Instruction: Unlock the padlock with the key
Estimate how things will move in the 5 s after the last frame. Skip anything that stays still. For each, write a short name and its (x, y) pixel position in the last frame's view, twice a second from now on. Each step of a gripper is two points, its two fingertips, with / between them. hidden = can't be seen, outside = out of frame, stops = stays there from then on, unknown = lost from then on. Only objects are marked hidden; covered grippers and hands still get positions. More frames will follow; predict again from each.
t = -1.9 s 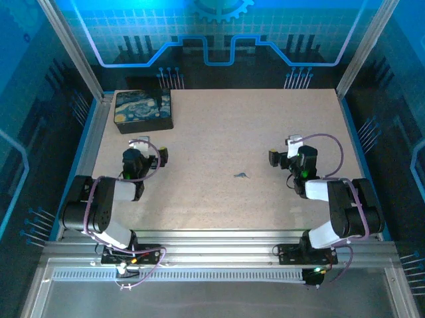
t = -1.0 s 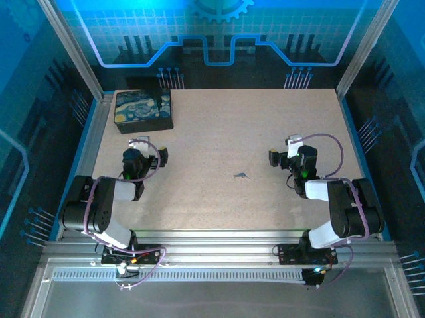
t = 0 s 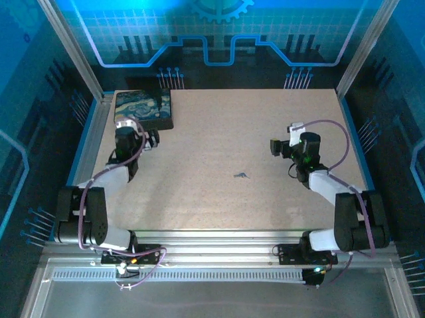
Starry Night patterned box: (143, 111) (143, 111) (143, 111) (144, 112) (144, 112) (144, 112) (149, 112) (174, 112) (189, 113) (192, 112) (195, 121)
robot's left gripper: (130, 136)/(152, 131) (130, 132)/(146, 117) (138, 125)/(151, 110) (143, 138)/(153, 127) (134, 144)/(149, 133) (106, 125)/(120, 113) (113, 109)/(128, 102) (138, 114)/(150, 112) (160, 118)/(172, 118) (163, 119)/(176, 119) (167, 127)/(180, 125)
robot's right gripper: (275, 140)/(298, 136) (249, 142)/(269, 134) (228, 152)/(246, 142) (221, 155)/(237, 143) (212, 149)/(229, 139) (205, 157)/(220, 146) (199, 172)/(213, 161) (204, 165)/(220, 155) (216, 108)/(233, 108) (207, 109)/(222, 111) (212, 120)/(223, 121)

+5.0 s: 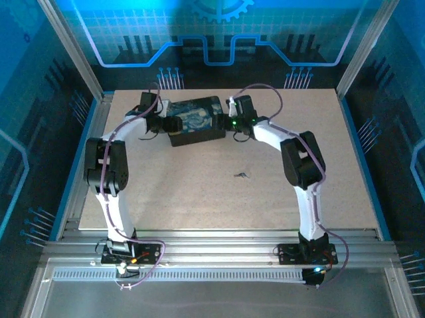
Starry Night patterned box: (195, 121) (196, 136) (196, 138) (195, 141) (196, 141) (197, 141) (199, 141) (198, 145) stops
robot's left gripper: (168, 127)/(180, 126) (174, 119)/(189, 118) (164, 123)/(180, 120) (169, 143)/(184, 138) (178, 136)/(192, 131) (179, 136)/(192, 130) (181, 129)/(194, 125) (176, 125)/(190, 121) (172, 146)/(188, 143) (184, 166)/(201, 164) (201, 168)/(216, 166)
robot's right gripper: (212, 122)/(224, 123) (196, 168)/(209, 165) (191, 155)/(205, 149) (204, 150)/(218, 145) (208, 157)/(223, 151) (217, 146)/(232, 142) (198, 164)/(213, 159) (198, 168)/(213, 162) (241, 172)/(250, 170) (243, 176)/(250, 175) (243, 173)/(244, 173)

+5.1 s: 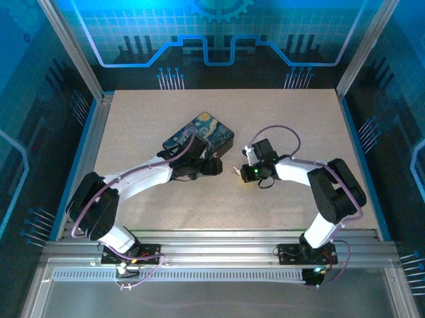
small silver keys: (238, 172) (233, 173) (234, 173) (235, 174) (237, 176) (237, 178) (236, 179) (241, 180) (244, 179) (245, 176) (245, 175)
robot's left gripper: (204, 169)/(219, 168) (215, 165)/(227, 163) (220, 165)/(229, 163) (214, 161)/(225, 159) (212, 161)/(223, 159) (210, 161)/(221, 159) (218, 170)/(230, 168) (228, 175)/(237, 172) (236, 177)/(241, 175) (240, 179)/(244, 178) (240, 180)/(244, 178)

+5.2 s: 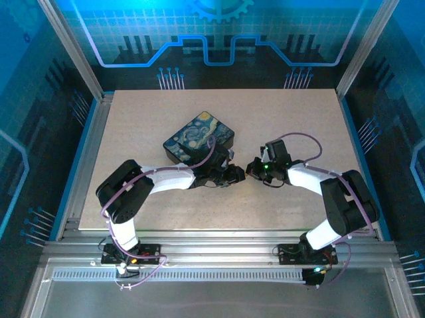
small silver keys: (244, 175) (244, 174) (242, 174) (241, 174) (239, 175) (239, 176) (239, 177) (239, 173) (240, 167) (241, 166) (243, 165)
robot's left gripper: (240, 180)/(244, 178) (241, 179)/(244, 178) (238, 179)/(241, 178) (239, 179)/(240, 178) (230, 175)/(235, 173) (230, 176)/(235, 174) (233, 177)/(237, 176) (236, 177)/(236, 177) (235, 173)/(235, 173) (240, 161)/(240, 161) (242, 158)/(242, 158)
robot's right gripper: (246, 171)/(246, 171) (244, 171)/(244, 172) (243, 172)/(243, 172) (242, 172)/(242, 172) (242, 171)/(242, 171) (242, 171)/(242, 171) (241, 171)/(241, 171) (241, 170)/(241, 170) (249, 164)/(256, 169) (253, 154)/(258, 160) (247, 156)/(250, 161)

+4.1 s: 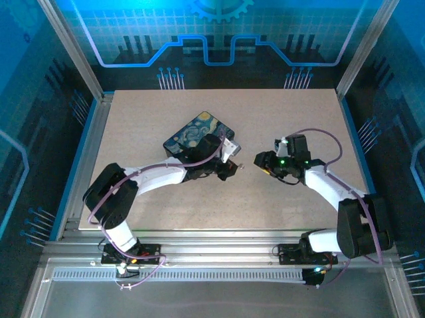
small silver keys: (240, 166) (241, 165) (243, 164) (244, 164) (245, 163) (244, 162) (241, 156) (237, 154) (235, 153) (235, 162) (234, 166)
robot's left gripper: (236, 168)/(236, 168) (241, 161)/(241, 161) (241, 159)/(241, 159) (240, 160)/(240, 160) (241, 159)/(241, 159) (230, 154)/(237, 167) (225, 155)/(232, 155) (232, 157)/(236, 154) (233, 155)/(234, 155) (230, 162)/(230, 162) (229, 165)/(229, 165)
robot's right gripper: (254, 162)/(260, 167) (253, 153)/(257, 160) (246, 156)/(249, 161) (245, 157)/(248, 161) (245, 156)/(246, 158) (246, 158)/(246, 158) (245, 153)/(245, 153) (240, 152)/(240, 152) (238, 151)/(238, 151) (241, 154)/(246, 158) (235, 161)/(237, 160)

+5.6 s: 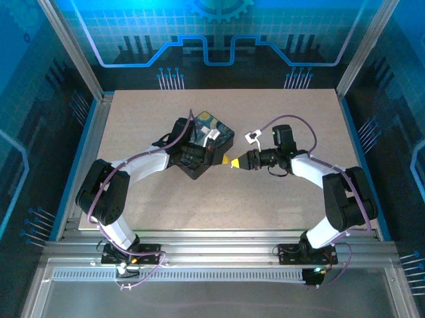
Starry Night patterned box: (199, 145) (199, 145) (199, 145) (199, 145) (199, 145) (189, 139) (183, 136) (183, 135) (183, 134) (183, 132) (183, 131)
small silver keys: (232, 164) (230, 165) (229, 168) (234, 167) (239, 168) (239, 167) (238, 166) (238, 165) (237, 166) (234, 169) (230, 172)
robot's left gripper: (227, 161)/(227, 161) (226, 163)/(226, 163) (223, 162)/(226, 161) (208, 155)/(217, 154) (210, 161)/(220, 160) (193, 156)/(205, 154) (186, 166)/(202, 165) (186, 162)/(201, 159) (187, 158)/(197, 156) (189, 155)/(194, 154) (196, 155)/(196, 155)
robot's right gripper: (232, 163)/(234, 162) (232, 164)/(232, 164) (231, 166)/(231, 166) (237, 166)/(237, 166) (240, 167)/(240, 167) (241, 166)/(241, 166) (241, 165)/(241, 165) (241, 164)/(241, 164) (240, 165)/(240, 165) (238, 166)/(238, 166) (232, 172)/(232, 172)

